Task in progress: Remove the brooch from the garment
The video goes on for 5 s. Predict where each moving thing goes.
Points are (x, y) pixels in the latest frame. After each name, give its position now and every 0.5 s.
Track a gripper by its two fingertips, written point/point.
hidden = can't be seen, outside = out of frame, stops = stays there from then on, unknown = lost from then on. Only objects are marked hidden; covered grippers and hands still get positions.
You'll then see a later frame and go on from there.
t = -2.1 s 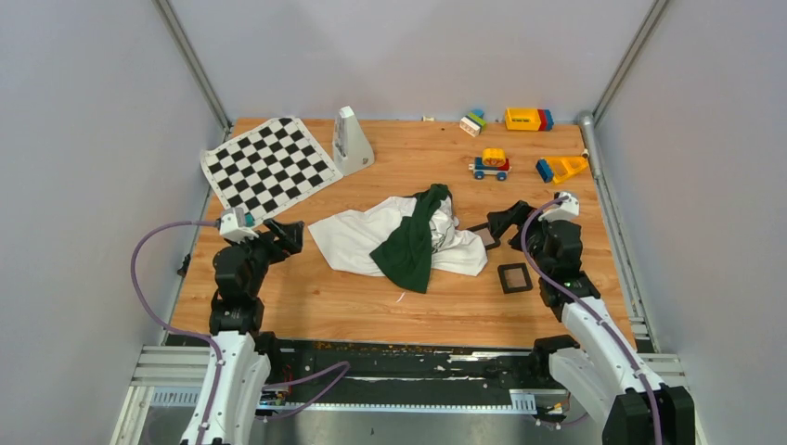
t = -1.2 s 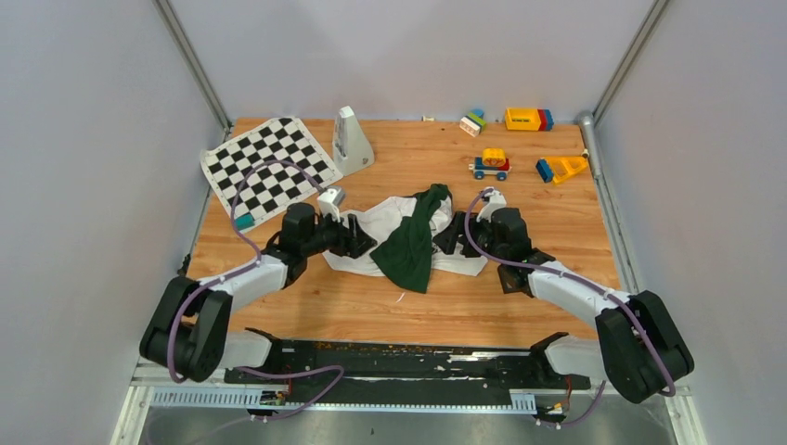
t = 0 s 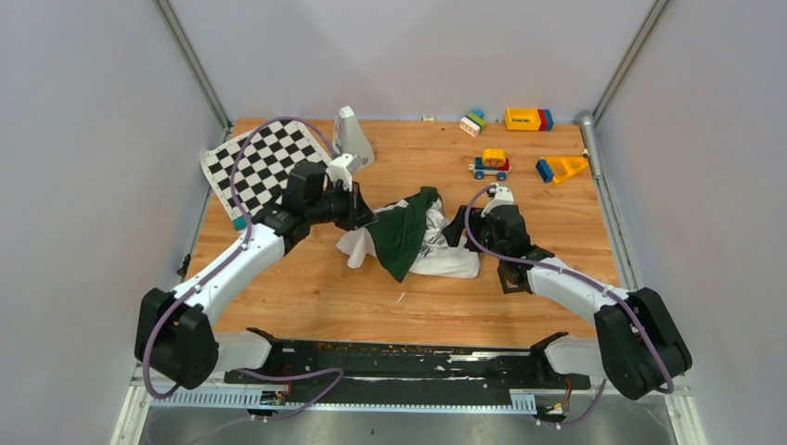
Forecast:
white and green shirt: (409, 237) (383, 248) (378, 250) (377, 251) (376, 251) (375, 251) (369, 244) (376, 212) (359, 202) (360, 167) (393, 220)
robot's left gripper: (376, 217)/(376, 217) (359, 220)/(359, 220) (343, 229)/(345, 230) (338, 240)/(350, 241) (334, 244)/(344, 245) (339, 245)/(339, 245) (293, 171)/(293, 171) (224, 117)/(224, 117) (182, 160)/(182, 160) (226, 116)/(226, 116) (288, 235)/(288, 235)
robot's right gripper: (443, 231)/(470, 233) (433, 242)/(457, 242) (431, 270)/(443, 270) (440, 268)/(444, 268) (434, 281)/(440, 281) (436, 274)/(437, 274) (460, 226)/(461, 226) (492, 155)/(493, 155) (514, 173)/(515, 173) (468, 124)/(470, 124) (488, 202)/(489, 203)

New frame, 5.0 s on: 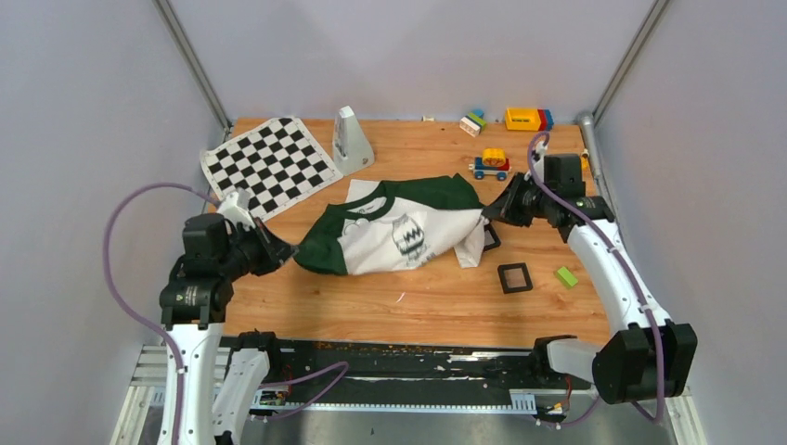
white and green shirt: (396, 226) (394, 233) (391, 239) (390, 243) (395, 246) (404, 251) (407, 254) stops
small round brooch: hidden hidden hidden (366, 237) (374, 243) (387, 253) hidden hidden hidden hidden hidden
robot's left gripper: (295, 247)/(295, 247) (290, 258)/(318, 249) (323, 219)/(352, 219) (322, 219)/(347, 216) (335, 228)/(335, 228) (339, 239)/(358, 241) (371, 257)/(390, 266) (380, 258)/(394, 263) (380, 256)/(380, 256) (377, 264)/(377, 264) (382, 270)/(382, 270)
robot's right gripper: (483, 213)/(484, 213) (457, 252)/(484, 261) (420, 233)/(447, 234) (386, 241)/(415, 242) (404, 252)/(405, 252) (410, 267)/(411, 267) (403, 270)/(405, 269) (403, 272)/(404, 272) (405, 274)/(406, 274) (401, 277)/(417, 275) (393, 281)/(408, 275)

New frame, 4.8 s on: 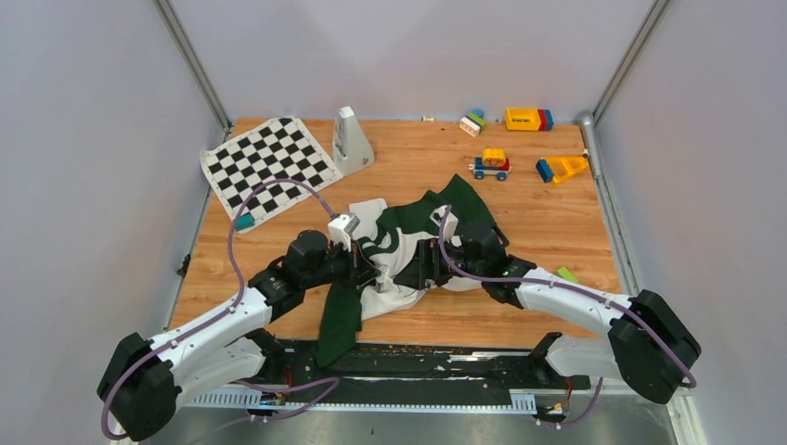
small round brooch: hidden (390, 272) (393, 272) (393, 274) (392, 276) (387, 276) (378, 276) (364, 277) (363, 271) (381, 273) (385, 273)
robot's left gripper: (380, 271)/(380, 271) (387, 272)/(387, 272) (390, 270)/(390, 270) (391, 271)/(391, 271) (391, 273)/(391, 273) (386, 271)/(386, 271) (378, 271)/(378, 271) (363, 275)/(363, 275) (359, 271)/(359, 271) (379, 269)/(379, 269) (381, 269)/(381, 269)
robot's right gripper: (394, 280)/(412, 274) (394, 276)/(403, 273) (396, 272)/(400, 271) (396, 274)/(398, 274) (395, 276)/(397, 276) (397, 277)/(406, 275) (400, 281)/(401, 281) (408, 259)/(409, 258) (407, 265)/(423, 260) (399, 284)/(404, 274) (390, 284)/(393, 275)

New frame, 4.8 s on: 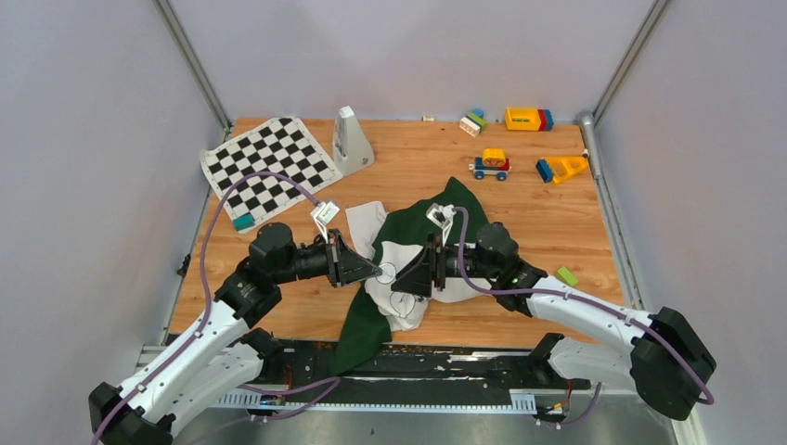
white and green shirt: (409, 264) (409, 264) (409, 264) (409, 264) (409, 264) (409, 264) (409, 264) (409, 264) (402, 256) (351, 238) (347, 236)
small round brooch: (386, 273) (384, 273) (384, 274) (383, 274) (382, 274) (382, 277) (382, 277) (404, 295) (375, 267) hidden hidden
robot's left gripper: (381, 269)/(381, 269) (382, 270)/(382, 270) (382, 272)/(382, 272) (382, 272)/(382, 272) (381, 271)/(381, 271) (379, 272)/(379, 272) (379, 272)/(379, 272) (401, 290)/(401, 290) (371, 265)/(371, 265) (308, 232)/(308, 232) (357, 218)/(357, 218)
robot's right gripper: (391, 287)/(395, 277) (387, 278)/(389, 272) (385, 277)/(387, 273) (384, 277)/(385, 274) (384, 275)/(385, 273) (385, 271)/(389, 266) (384, 273)/(392, 265) (420, 253)/(444, 253) (464, 244)/(496, 259) (487, 231)/(511, 246) (474, 233)/(492, 236)

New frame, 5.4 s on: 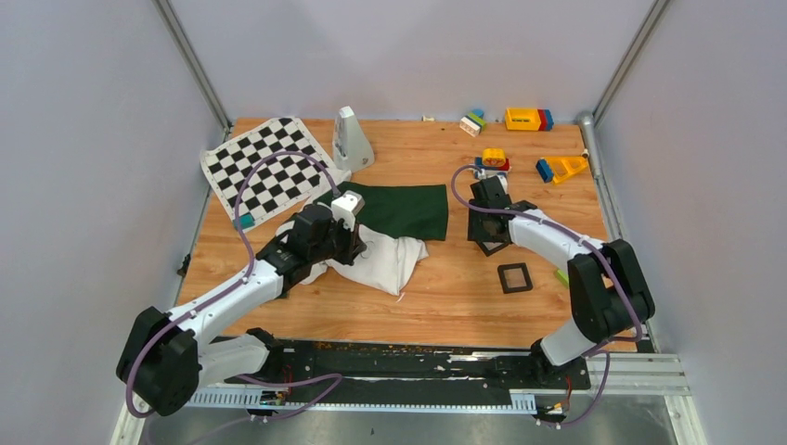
small round brooch: (366, 251) (367, 251) (368, 251) (371, 250) (383, 252) (404, 261) (399, 262) (392, 262) stops
black square display frame: (492, 240) (492, 240) (491, 242) (484, 246) (463, 253) (442, 261) (435, 258) (426, 256) (412, 255) (407, 254) (402, 254)
robot's left gripper: (365, 246)/(365, 246) (369, 242)/(369, 242) (369, 242)/(369, 242) (370, 242)/(370, 242) (378, 243)/(378, 243) (403, 254)/(403, 254) (388, 255)/(390, 256) (395, 249)/(399, 252) (404, 248)/(406, 251) (401, 247)/(401, 247) (399, 246)/(399, 246)
robot's right gripper: (474, 237)/(487, 238) (475, 241)/(484, 241) (476, 242)/(483, 242) (475, 243)/(478, 243) (451, 245)/(454, 245) (433, 258)/(435, 259) (432, 254)/(433, 254) (422, 250)/(424, 250) (410, 252)/(411, 252) stops

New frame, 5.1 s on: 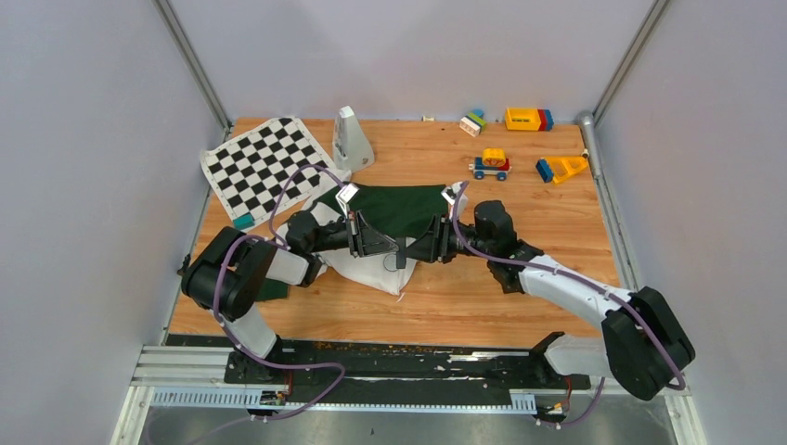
black square display frame: (401, 254) (403, 254) (414, 254) (424, 256) (434, 264) (430, 285) (427, 288) stops
robot's left gripper: (399, 246)/(399, 246) (400, 248)/(400, 248) (399, 248)/(399, 248) (396, 247)/(397, 248) (378, 243)/(395, 252) (370, 261)/(388, 270) (379, 261)/(395, 270) (387, 257)/(396, 263) (393, 259)/(393, 259) (400, 267)/(400, 267) (410, 272)/(410, 272)
robot's right gripper: (402, 253)/(409, 252) (398, 253)/(400, 252) (413, 252)/(414, 252) (426, 252)/(427, 252) (436, 257)/(437, 258) (435, 276)/(435, 276) stops

